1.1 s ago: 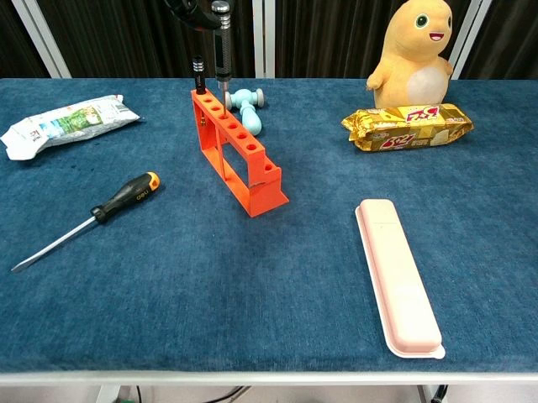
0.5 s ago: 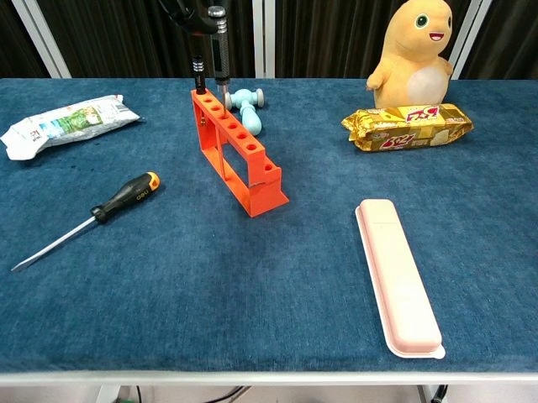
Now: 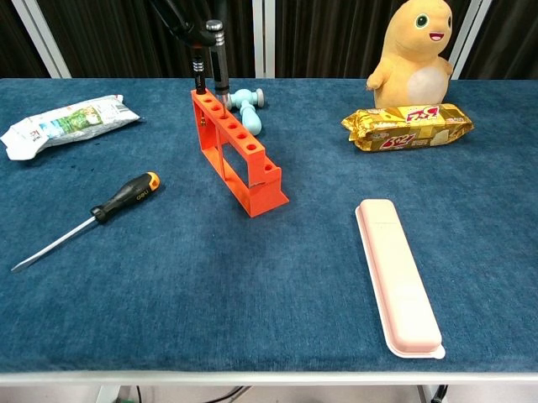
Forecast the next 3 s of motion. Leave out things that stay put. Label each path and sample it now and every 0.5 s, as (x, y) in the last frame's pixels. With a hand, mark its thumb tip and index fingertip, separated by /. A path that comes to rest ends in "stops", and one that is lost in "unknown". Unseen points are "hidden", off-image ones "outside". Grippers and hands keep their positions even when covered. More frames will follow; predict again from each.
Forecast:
black and silver precision screwdriver: (221, 73) (219, 86) (218, 91) (218, 99) (219, 101) stops
black robot hand: (211, 40)/(220, 32) (209, 54)/(218, 44) (210, 61)/(219, 48) (211, 69)/(221, 55) (209, 72)/(218, 56) (208, 72)/(234, 48) (111, 38)/(105, 17)

